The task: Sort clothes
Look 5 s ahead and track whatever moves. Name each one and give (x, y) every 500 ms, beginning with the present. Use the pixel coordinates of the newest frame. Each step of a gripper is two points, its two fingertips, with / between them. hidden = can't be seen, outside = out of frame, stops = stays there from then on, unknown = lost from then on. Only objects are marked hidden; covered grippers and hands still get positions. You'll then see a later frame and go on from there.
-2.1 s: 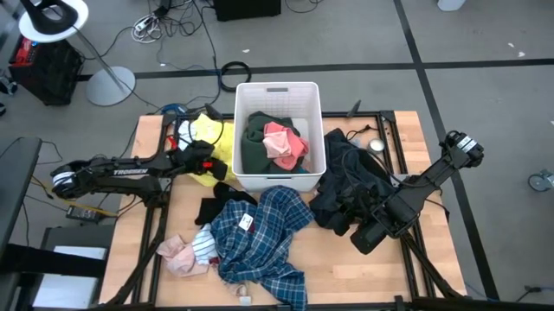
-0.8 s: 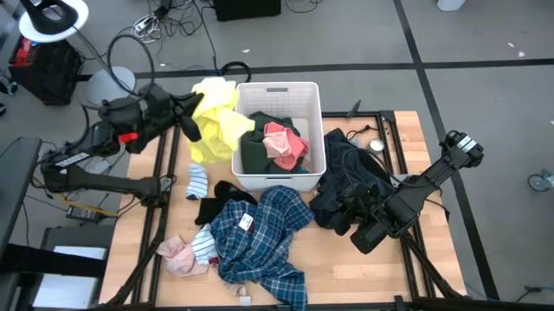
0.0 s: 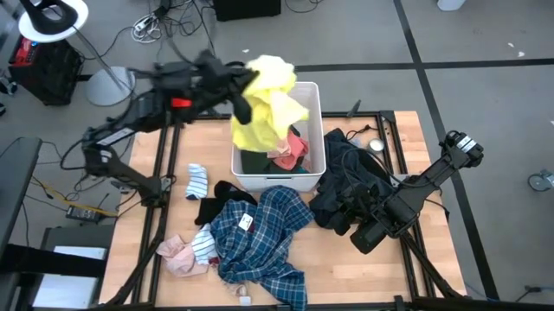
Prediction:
yellow garment: (267, 105) (269, 139) (271, 147) stops
robot's left gripper: (256, 71)/(256, 71) (275, 117)/(276, 119) (280, 128)/(282, 133) (270, 117)/(273, 122) (253, 137)/(254, 143) (222, 160)/(223, 166) (221, 172)/(221, 177) (222, 177)/(223, 183) stops
robot's right gripper: (333, 201)/(338, 196) (334, 202)/(339, 197) (334, 202)/(339, 197) (334, 202)/(339, 197) (338, 204)/(343, 199) (353, 204)/(358, 200) (362, 202)/(367, 199) (360, 203)/(366, 201) (326, 238)/(328, 232) (286, 236)/(287, 226) (266, 240)/(265, 229)

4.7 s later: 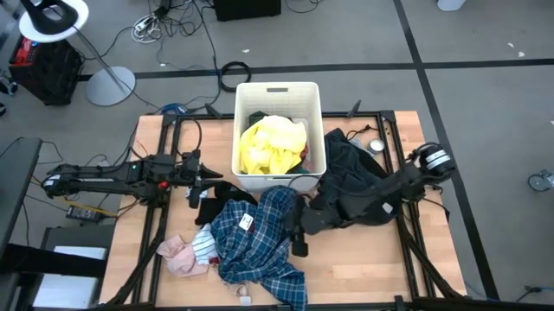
blue plaid shirt: (261, 241) (261, 241) (261, 242) (261, 224) (261, 202) (260, 205) (259, 215) stops
robot's right gripper: (276, 234)/(276, 223) (263, 237)/(263, 229) (272, 218)/(272, 218) (277, 187)/(278, 187) (285, 105)/(285, 105) (266, 102)/(266, 102) (275, 138)/(275, 138) (271, 122)/(274, 117) (267, 167)/(269, 159) (253, 227)/(252, 218) (250, 230)/(250, 220)

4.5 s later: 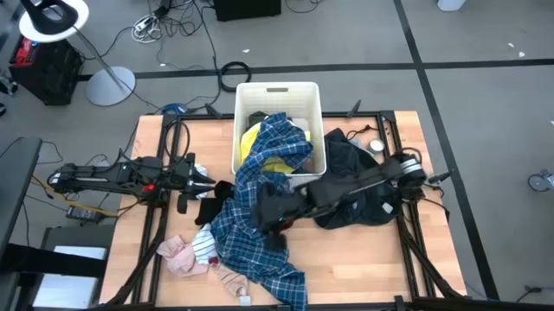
blue plaid shirt: (259, 213) (259, 212) (259, 211) (259, 211) (269, 192) (270, 164) (274, 165) (279, 180) stops
robot's right gripper: (253, 227)/(252, 218) (250, 230)/(250, 220) (250, 223)/(250, 222) (242, 203)/(242, 202) (268, 132)/(268, 132) (287, 57)/(287, 57) (277, 75)/(277, 75) (256, 122)/(256, 122) (265, 144)/(265, 144) (265, 130)/(267, 127) (280, 133)/(283, 128)

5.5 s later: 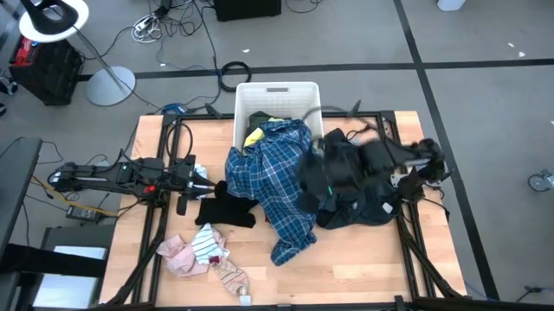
blue plaid shirt: (280, 181) (280, 181) (280, 181) (279, 180) (278, 178) (273, 170) (269, 155) (271, 148) (271, 153) stops
robot's right gripper: (294, 179)/(297, 172) (312, 200)/(315, 194) (313, 209)/(317, 204) (306, 218)/(309, 213) (294, 214)/(294, 213) (276, 177)/(276, 177) (272, 106)/(272, 106) (278, 89)/(278, 89) (281, 119)/(282, 118) (281, 111)/(284, 105) (286, 171)/(287, 164)

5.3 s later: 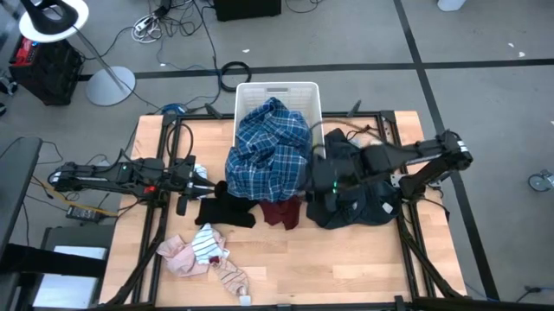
robot's right gripper: (295, 199)/(296, 192) (288, 212)/(289, 205) (294, 214)/(295, 208) (281, 214)/(281, 214) (255, 202)/(255, 202) (246, 182)/(246, 182) (246, 186)/(247, 184) (253, 183)/(253, 176) (254, 176)/(254, 176) (253, 180)/(253, 174) (252, 175)/(253, 175)

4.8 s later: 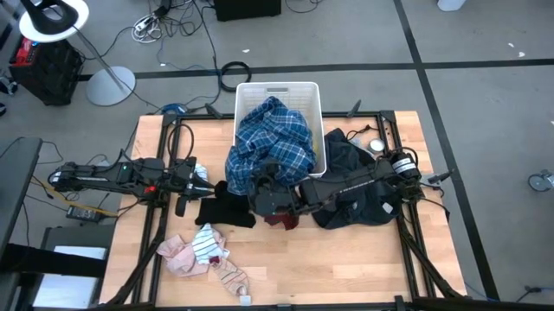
blue plaid shirt: (270, 150) (271, 149) (273, 133) (277, 126) (279, 130) stops
robot's right gripper: (253, 177)/(253, 171) (254, 171)/(254, 171) (260, 129)/(260, 129) (269, 104)/(269, 104) (267, 145)/(267, 145) (266, 142)/(269, 138) (285, 132)/(290, 125) (316, 165)/(322, 157) (347, 186)/(355, 182) (354, 185)/(362, 181) (346, 193)/(349, 191)

